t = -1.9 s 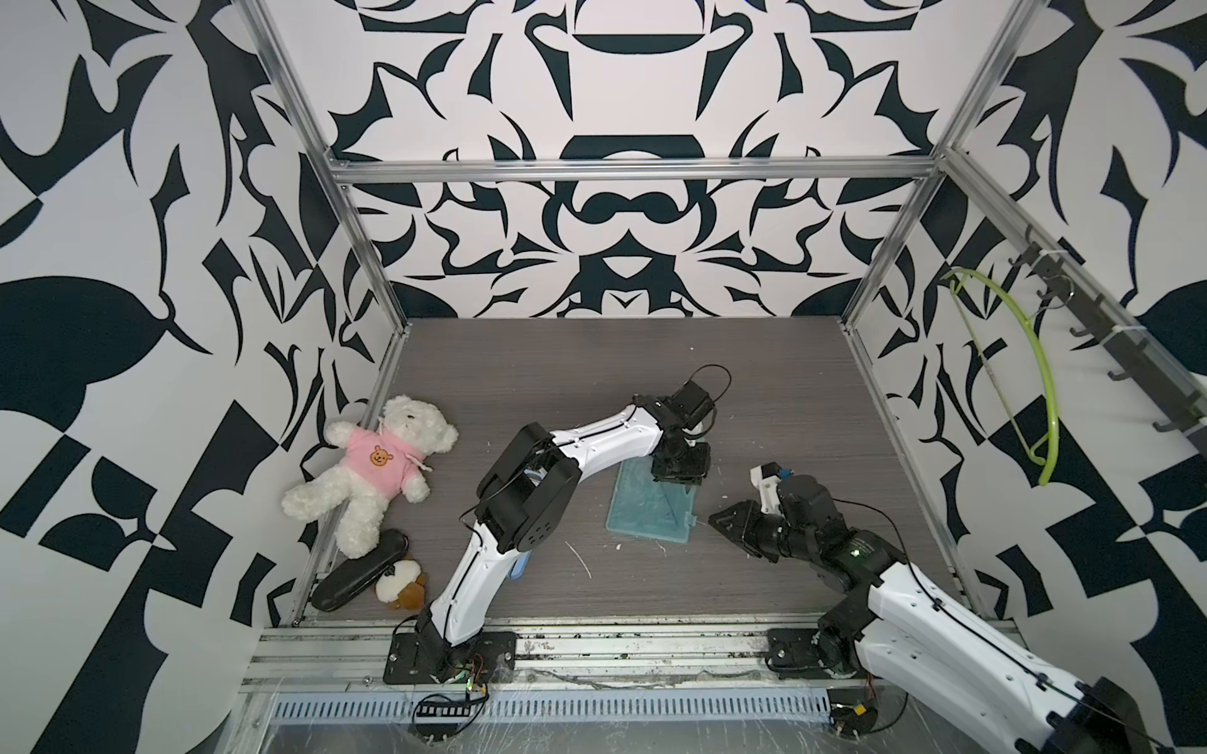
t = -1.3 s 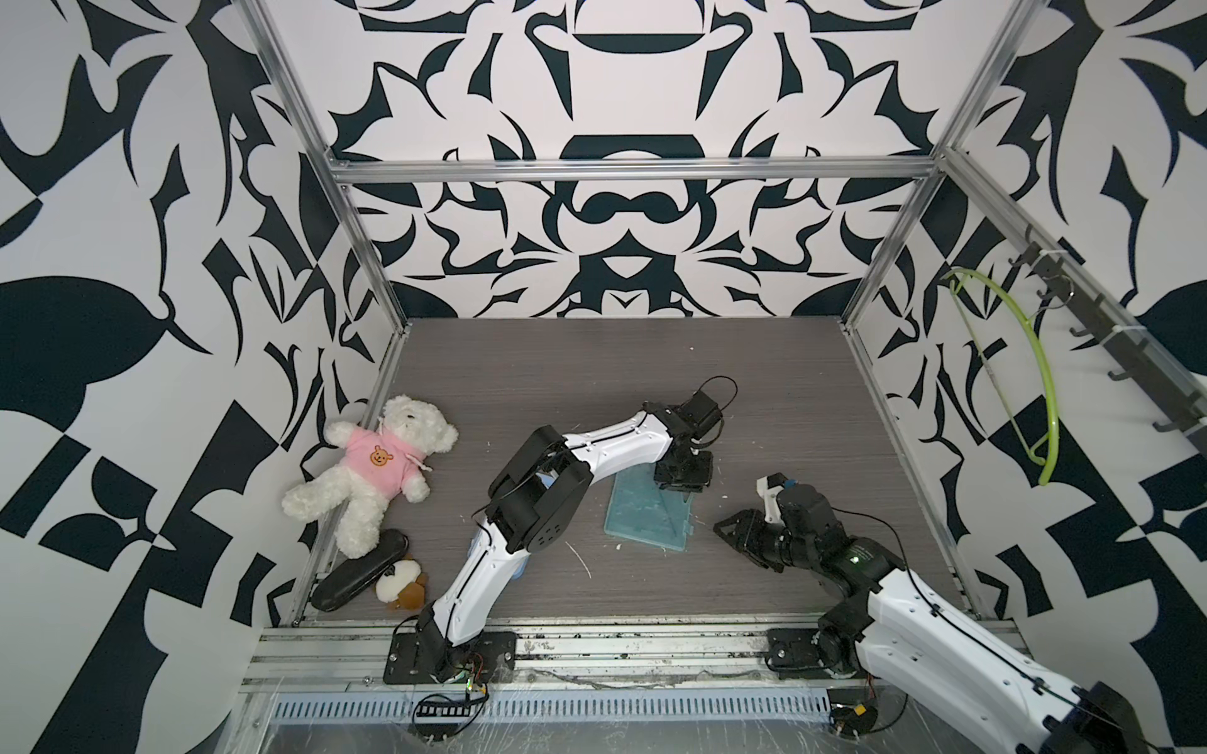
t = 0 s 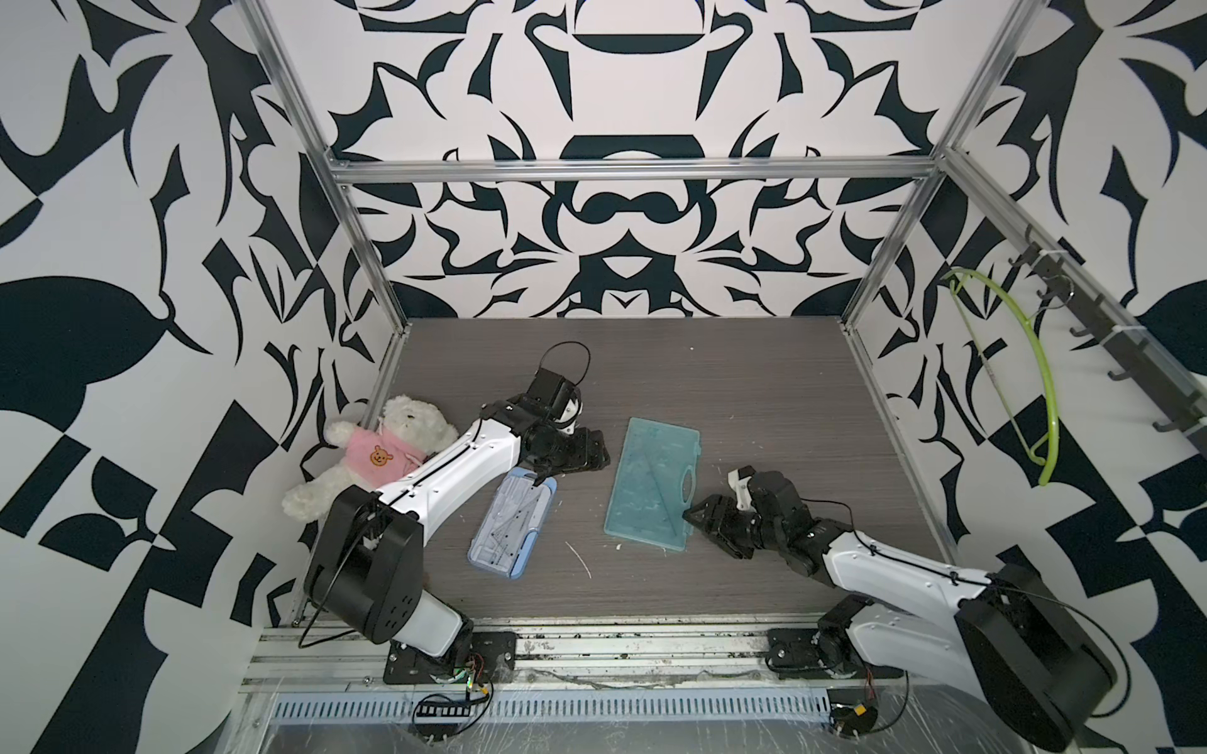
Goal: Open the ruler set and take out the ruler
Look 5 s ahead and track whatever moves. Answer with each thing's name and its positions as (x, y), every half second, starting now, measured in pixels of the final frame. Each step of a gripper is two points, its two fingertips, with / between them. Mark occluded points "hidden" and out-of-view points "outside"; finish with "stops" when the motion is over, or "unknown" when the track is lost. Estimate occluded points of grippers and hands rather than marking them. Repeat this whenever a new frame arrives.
robot's left gripper: (572, 468)/(610, 462) (581, 470)/(620, 461) (581, 469)/(623, 458) (577, 463)/(619, 453) (561, 446)/(604, 435) (579, 464)/(626, 465) (554, 486)/(600, 489) (569, 488)/(583, 489) (587, 488)/(589, 488) (598, 490)/(599, 490) (603, 491)/(604, 491)
robot's right gripper: (684, 516)/(702, 532) (673, 519)/(690, 534) (673, 514)/(690, 529) (665, 498)/(682, 512) (646, 477)/(664, 488) (688, 488)/(706, 502) (698, 501)/(715, 518) (693, 503)/(710, 519) (686, 500)/(702, 516) (671, 509)/(688, 524) (663, 516)/(681, 530)

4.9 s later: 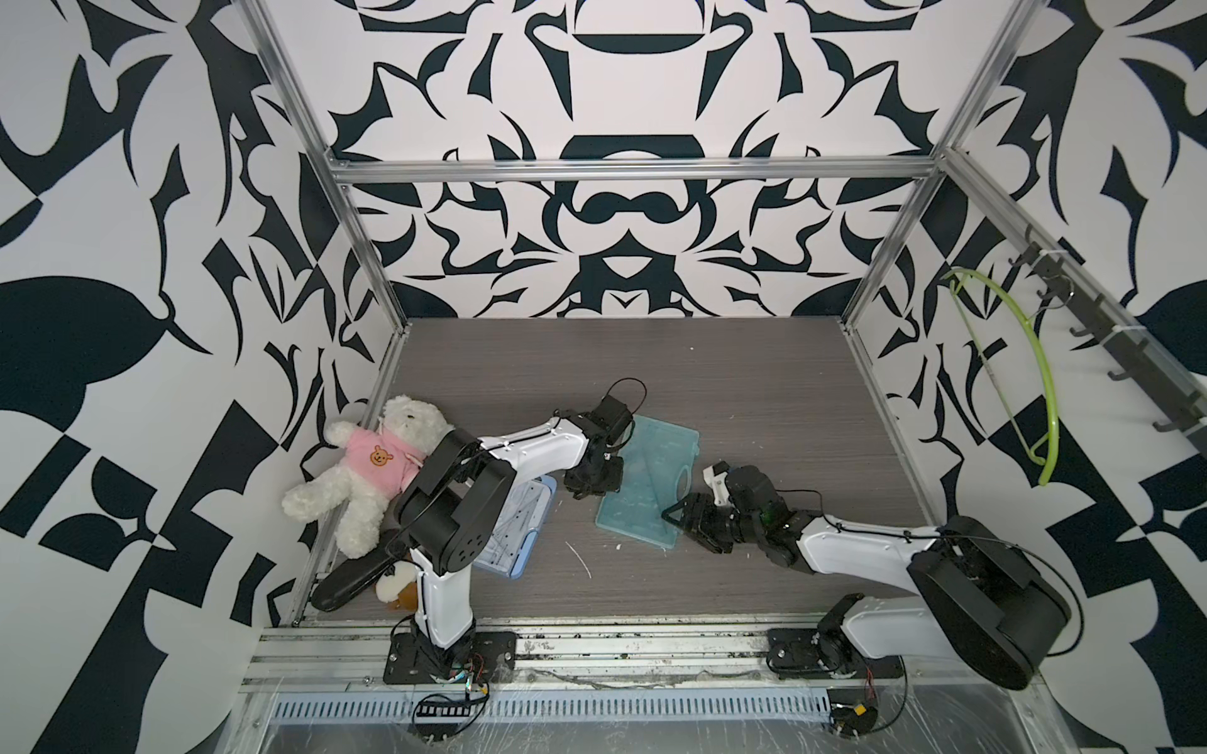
teal translucent ruler case: (649, 481) (650, 479) (651, 478) (652, 471) (653, 468) (653, 466) (649, 466) (632, 466) (621, 471) stops
robot's left gripper: (603, 491)/(604, 491) (605, 491)/(606, 492) (605, 492)/(607, 492) (613, 491)/(615, 491) (615, 492)/(616, 492) (600, 474)/(601, 474) (563, 453)/(565, 453) (525, 439)/(527, 438) (578, 446)/(599, 447) (593, 472)/(636, 469) (586, 487)/(628, 474)
robot's right gripper: (664, 516)/(681, 530) (665, 510)/(682, 524) (655, 498)/(672, 512) (639, 479)/(658, 492) (637, 474)/(657, 486) (633, 468)/(654, 480) (600, 447)/(622, 456) (593, 453)/(618, 460) (656, 439)/(682, 445) (667, 476)/(693, 473) (661, 489)/(678, 483)

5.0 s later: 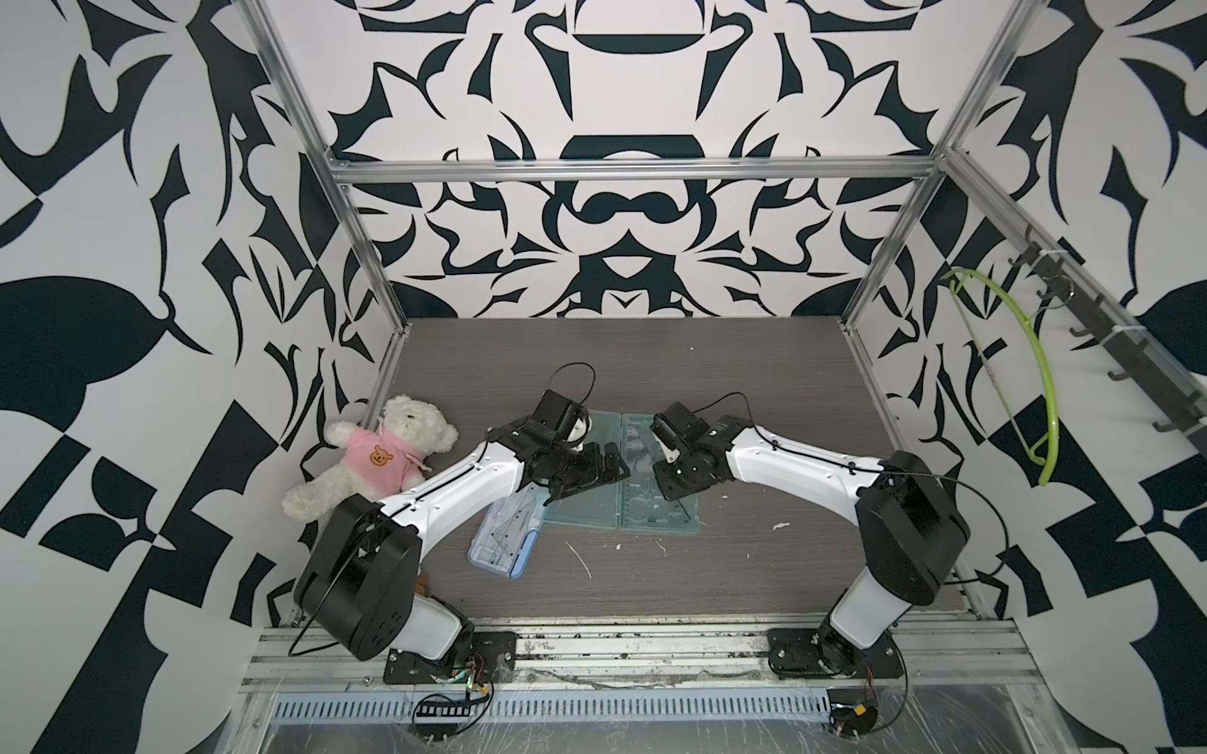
long clear triangle ruler: (656, 486) (656, 486) (656, 486) (656, 486) (659, 480) (678, 466) (700, 450) (722, 434) (734, 409) (739, 398) (743, 393)
robot's left gripper: (586, 487)/(628, 474) (577, 484)/(619, 469) (577, 481)/(620, 466) (578, 481)/(620, 466) (578, 481)/(620, 466) (577, 481)/(619, 466) (573, 456)/(616, 444) (578, 439)/(621, 430) (611, 409)/(654, 410) (660, 376)/(699, 395) (664, 372)/(701, 395)
robot's right gripper: (661, 489)/(678, 483) (655, 490)/(674, 482) (654, 485)/(667, 479) (655, 482)/(664, 478) (656, 480)/(665, 476) (655, 473)/(663, 469) (684, 444)/(694, 443) (730, 428)/(740, 432) (744, 411)/(752, 418) (752, 405)/(758, 412) (751, 395)/(759, 405)

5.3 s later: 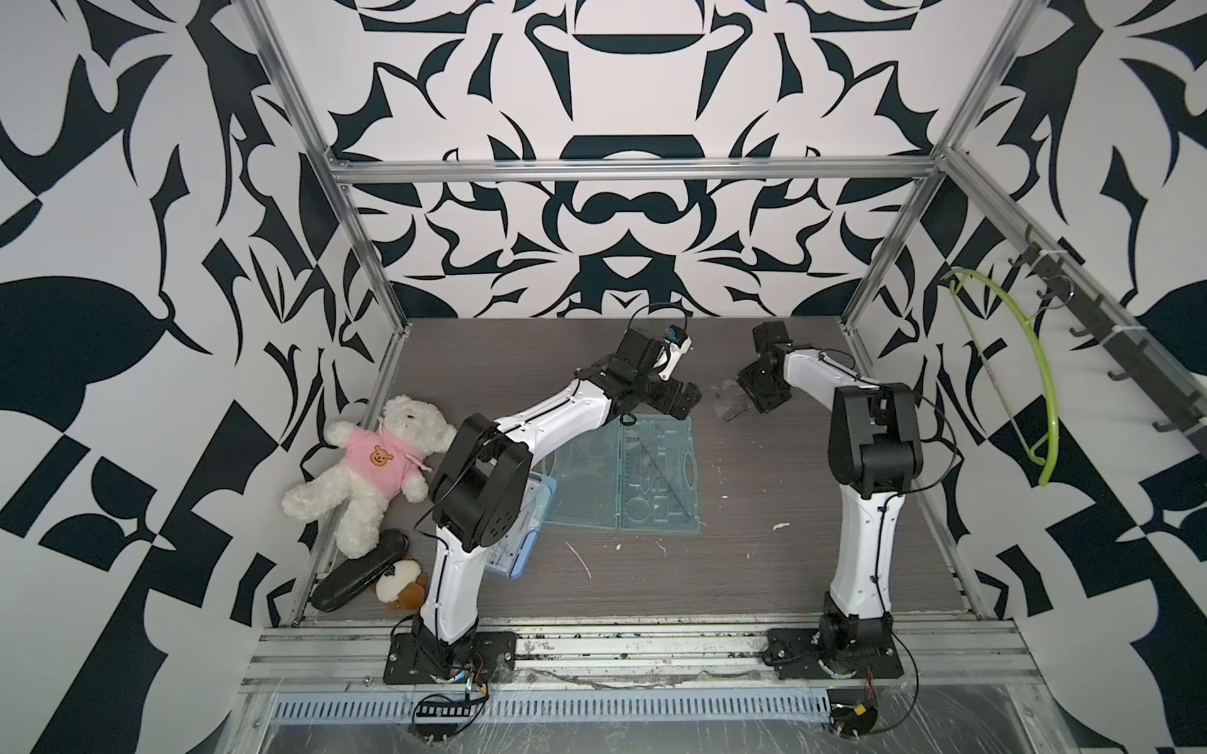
robot's left gripper: (662, 377)/(700, 397) (593, 384)/(636, 380) (553, 470)/(594, 456) (565, 498)/(602, 484) (568, 493)/(605, 479) (568, 493)/(605, 478) (568, 488)/(605, 472) stops
robot's right gripper: (746, 388)/(758, 404) (718, 375)/(737, 386) (665, 465)/(685, 460) (657, 485)/(675, 476) (652, 489)/(669, 480) (655, 487)/(667, 480) (650, 482)/(663, 476) (645, 475)/(653, 472) (647, 475)/(655, 472) (651, 476)/(658, 473) (650, 464)/(657, 462)

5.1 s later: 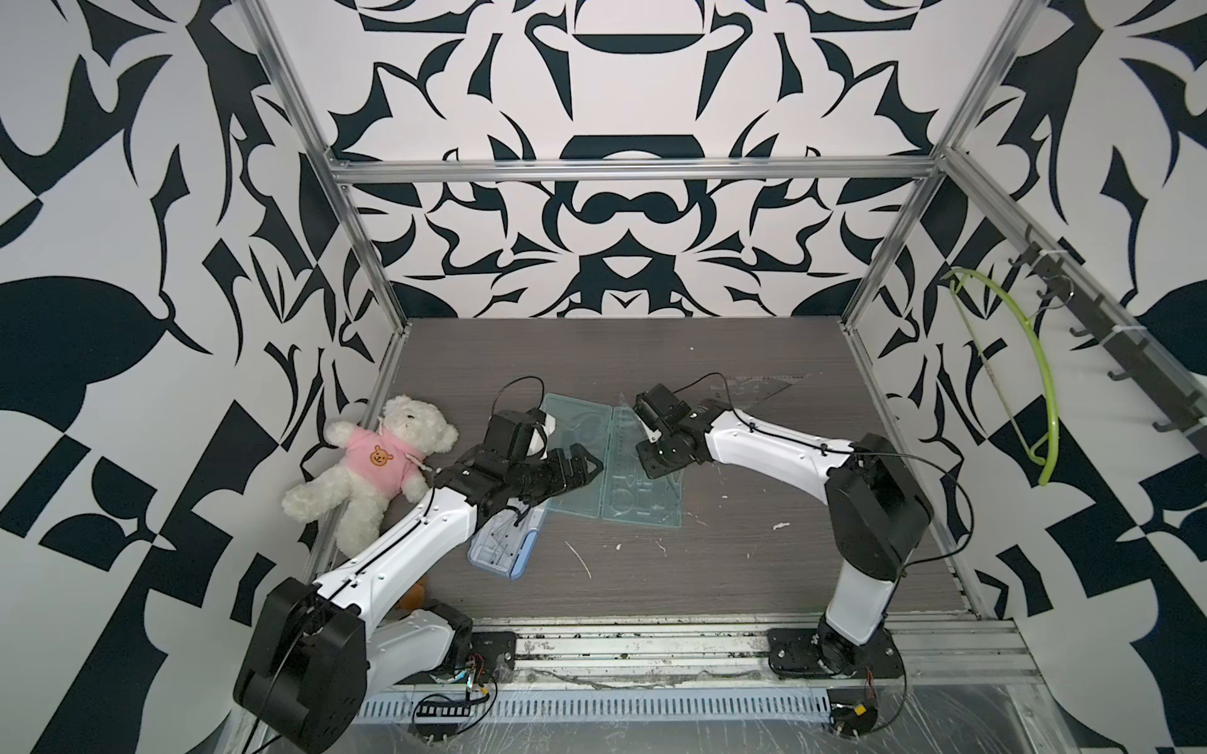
wide clear triangle ruler: (656, 454) (707, 447) (769, 445) (767, 438) (766, 431) stops
robot's left gripper: (564, 482)/(601, 466) (584, 445)/(625, 435) (668, 433)/(712, 445) (683, 433)/(726, 448) (681, 438)/(725, 453) (671, 440)/(715, 455) (578, 403)/(627, 406) (531, 468)/(576, 455) (529, 487)/(573, 470) stops
robot's right gripper: (652, 462)/(659, 459) (726, 440)/(734, 440) (787, 446)/(795, 449) (787, 446)/(794, 449) (787, 435)/(794, 438) (783, 423)/(805, 434) (727, 422)/(756, 427) (670, 521)/(697, 514) (652, 544)/(677, 542) (635, 537)/(653, 537) (619, 497)/(635, 497)

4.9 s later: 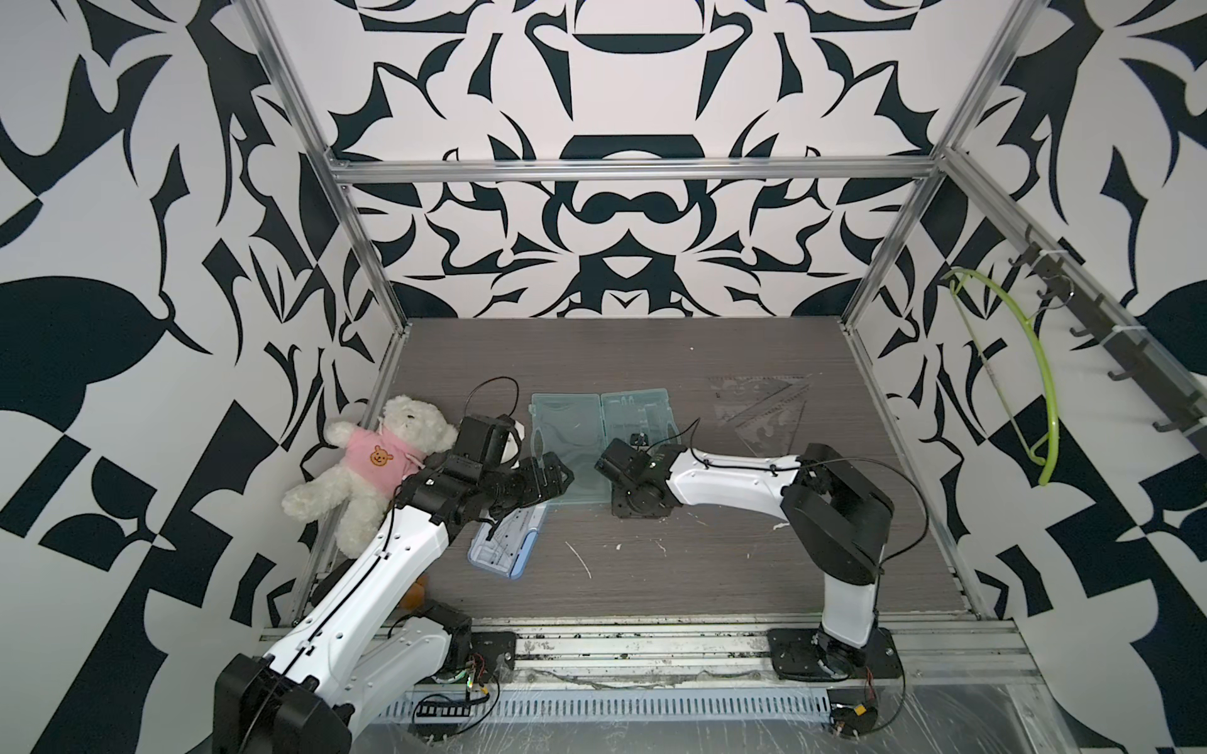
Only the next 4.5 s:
teal translucent ruler case: (603, 447) (594, 418) stops
blue geometry set case: (513, 522) (513, 522) (513, 522) (513, 522) (513, 522) (543, 529) (581, 533) (598, 531) (603, 528) (607, 526)
robot's left gripper: (529, 494)/(572, 477) (517, 498)/(562, 480) (501, 484)/(537, 472) (480, 497)/(482, 497) (475, 507)/(477, 507) (511, 534)/(513, 534) (549, 544)/(550, 544) (562, 525)/(564, 524) (567, 516)/(569, 516) (575, 512)/(577, 512)
robot's right gripper: (624, 504)/(640, 504) (593, 473)/(608, 474) (604, 479)/(624, 479) (639, 499)/(660, 498) (637, 508)/(658, 507) (642, 510)/(662, 508) stops

